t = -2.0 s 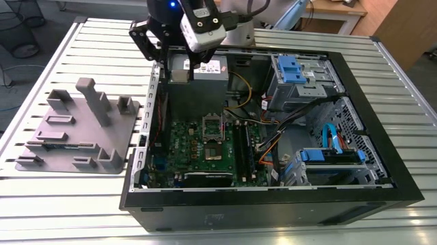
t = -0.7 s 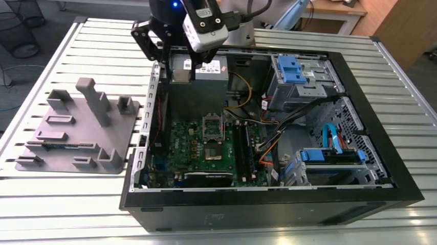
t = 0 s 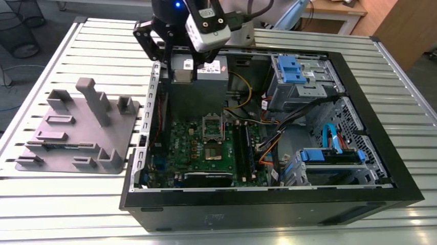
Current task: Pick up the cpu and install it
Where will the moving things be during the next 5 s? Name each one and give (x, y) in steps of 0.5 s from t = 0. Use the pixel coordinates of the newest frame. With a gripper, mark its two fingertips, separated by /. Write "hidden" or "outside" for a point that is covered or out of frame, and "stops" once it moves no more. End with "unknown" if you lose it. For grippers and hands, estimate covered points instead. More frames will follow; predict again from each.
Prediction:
square silver CPU: (183, 76) (188, 76) (193, 76) (199, 77) (200, 77) (201, 77) (203, 78) (203, 80) (203, 82) (204, 84) (204, 86)
gripper: (195, 81)/(174, 80) (199, 81)/(178, 80) (204, 81)/(184, 80) (211, 81)/(190, 80) (214, 81)/(194, 80) (215, 81)/(194, 80) (215, 82)/(194, 82) (215, 82)/(195, 82) (216, 83)/(196, 83) (216, 85)/(196, 85) (216, 90)/(196, 89)

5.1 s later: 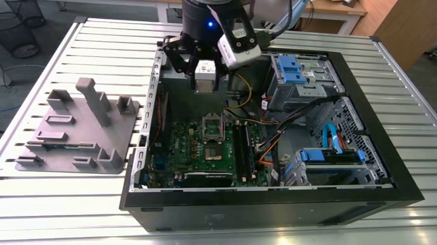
square silver CPU: (204, 86) (204, 91) (206, 95) (209, 98) (213, 100) (215, 102) (215, 105) (215, 105) (214, 106) stops
gripper: (216, 90)/(196, 90) (216, 95)/(196, 95) (217, 99)/(198, 99) (221, 101)/(202, 101) (225, 104)/(206, 103) (227, 106)/(208, 106) (227, 108)/(207, 108) (226, 109)/(208, 109) (226, 109)/(207, 109) (225, 110)/(206, 110) (225, 112)/(206, 112)

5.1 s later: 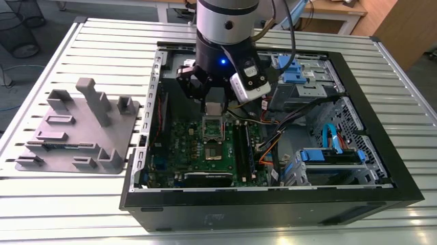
square silver CPU: (214, 110) (213, 112) (213, 114) (213, 115) (213, 115) (213, 116) (213, 116) (213, 116) (213, 117) stops
gripper: (225, 113)/(206, 113) (225, 115)/(206, 115) (225, 118)/(206, 118) (225, 118)/(206, 118) (224, 118)/(206, 118) (224, 119)/(206, 119) (224, 119)/(206, 119) (224, 119)/(206, 119) stops

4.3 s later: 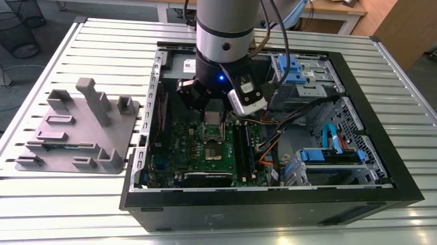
square silver CPU: (212, 118) (212, 119) (212, 120) (212, 121) (212, 122) (212, 124) (212, 127) (212, 129) stops
gripper: (224, 122)/(206, 122) (224, 122)/(206, 122) (224, 123)/(206, 123) (224, 123)/(206, 123) (224, 124)/(206, 124) (223, 127)/(206, 127) (223, 130)/(206, 130) (223, 134)/(206, 134) stops

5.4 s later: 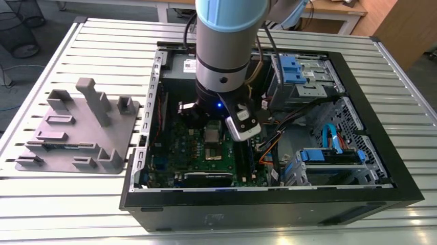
square silver CPU: (212, 136) (212, 138) (212, 140) (212, 143) (212, 145) (212, 146) (212, 147) (212, 148) stops
gripper: (223, 139)/(206, 139) (223, 141)/(206, 141) (223, 143)/(207, 143) (224, 146)/(207, 146) (224, 148)/(207, 149) (224, 150)/(207, 150) (224, 150)/(207, 150) (224, 150)/(207, 151) stops

